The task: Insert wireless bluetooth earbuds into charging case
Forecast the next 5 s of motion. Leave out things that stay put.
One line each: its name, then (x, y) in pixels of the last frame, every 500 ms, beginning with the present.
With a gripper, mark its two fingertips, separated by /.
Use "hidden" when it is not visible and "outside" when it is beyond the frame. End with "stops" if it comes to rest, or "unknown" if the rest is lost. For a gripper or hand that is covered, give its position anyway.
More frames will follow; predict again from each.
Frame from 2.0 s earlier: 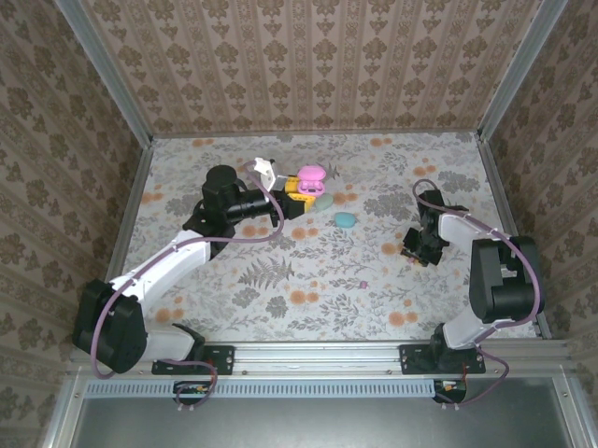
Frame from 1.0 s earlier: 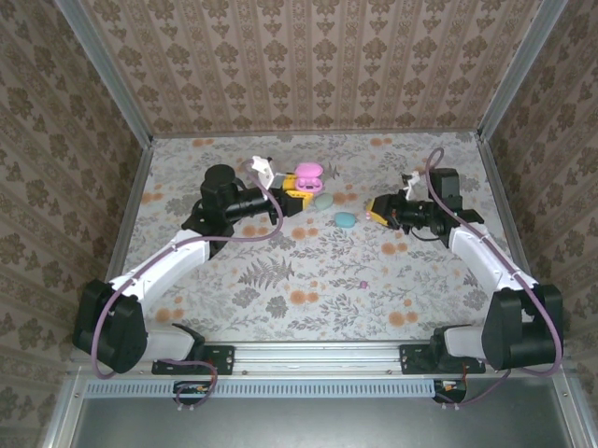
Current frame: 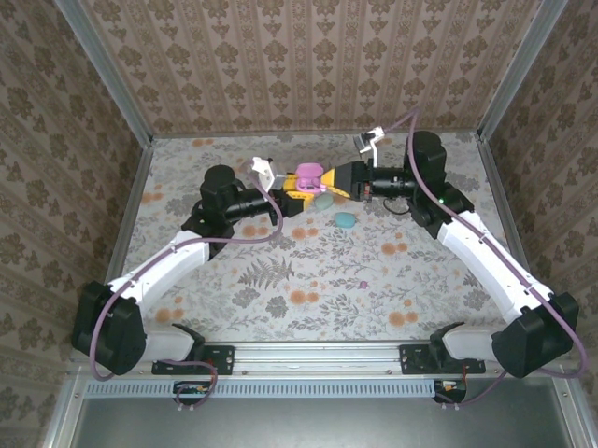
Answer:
pink earbud: (322, 188) (309, 185) (306, 185) hidden hidden hidden (306, 187) (306, 185) (306, 183) (299, 180) (297, 179)
robot's right gripper: (321, 180)/(322, 182) (308, 179)/(311, 180) (300, 175)/(304, 176) (298, 176)/(302, 176) (298, 177)/(305, 177) (302, 176)/(307, 177) (300, 177)/(305, 178) (301, 176)/(309, 178) (307, 174)/(319, 177) (373, 205)/(384, 209) (363, 278)/(374, 281)

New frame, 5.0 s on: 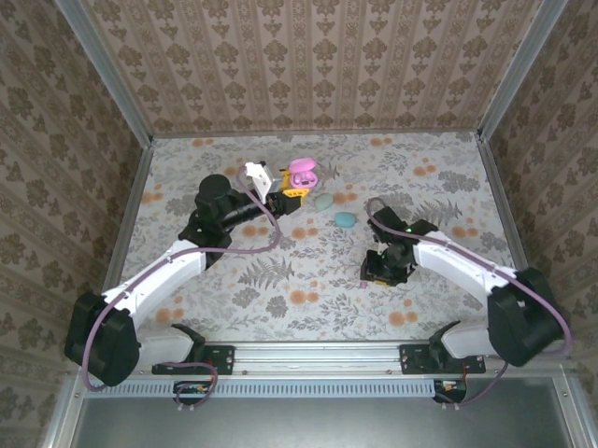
pink charging case: (303, 174) (302, 173) (302, 173) (302, 173) (302, 173) (301, 173) (301, 173) (301, 173) (304, 179) (311, 185) (313, 188)
pink earbud: (297, 179) (297, 179) (296, 178) (296, 178) (296, 178) (295, 178) (295, 178) (295, 178) (299, 183) (305, 189) (307, 191)
pink earbud: (363, 285) (363, 285) (363, 285) (363, 285) (363, 285) (364, 285) (364, 286) (359, 269) (339, 222) (323, 195) (319, 193)
robot's left gripper: (302, 178)/(308, 187) (301, 177)/(307, 186) (301, 177)/(307, 186) (301, 177)/(307, 186) (301, 177)/(307, 186) (300, 177)/(306, 186) (300, 177)/(306, 187) (300, 177)/(306, 186) (302, 181)/(308, 191) (311, 190)/(315, 201) (313, 192)/(316, 203)
robot's right gripper: (363, 278)/(374, 280) (355, 279)/(365, 279) (356, 284)/(365, 284) (357, 282)/(366, 282) (357, 282)/(366, 282) (357, 283)/(365, 283) (358, 283)/(365, 283) (353, 267)/(359, 268) (337, 212)/(342, 213) (318, 182)/(322, 183) (318, 187)/(322, 188)

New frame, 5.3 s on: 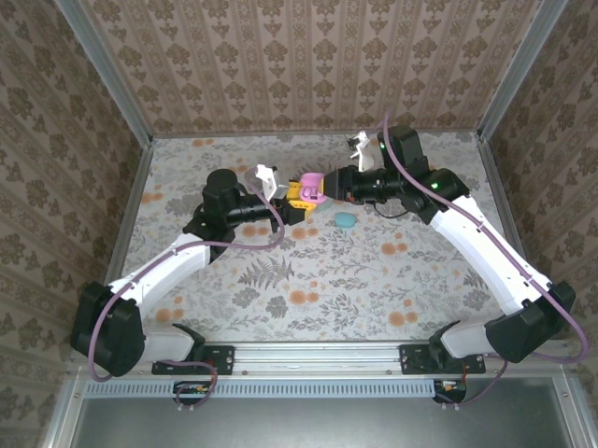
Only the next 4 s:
pink charging case: (313, 189) (313, 189) (318, 192) (313, 188) (312, 186) (315, 192) (331, 225) (330, 249) (332, 250)
robot's left gripper: (313, 193)/(316, 203) (313, 192)/(316, 203) (317, 196)/(320, 207) (314, 186)/(317, 197) (313, 182)/(317, 193) (309, 175)/(318, 199) (284, 180)/(303, 206) (267, 176)/(292, 197) (218, 175)/(250, 183)
robot's right gripper: (318, 187)/(324, 188) (326, 176)/(337, 179) (315, 168)/(327, 173) (314, 182)/(324, 189) (313, 180)/(318, 188) (319, 184)/(321, 188) (334, 228)/(339, 232) (330, 243)/(339, 248) (374, 212)/(401, 217)

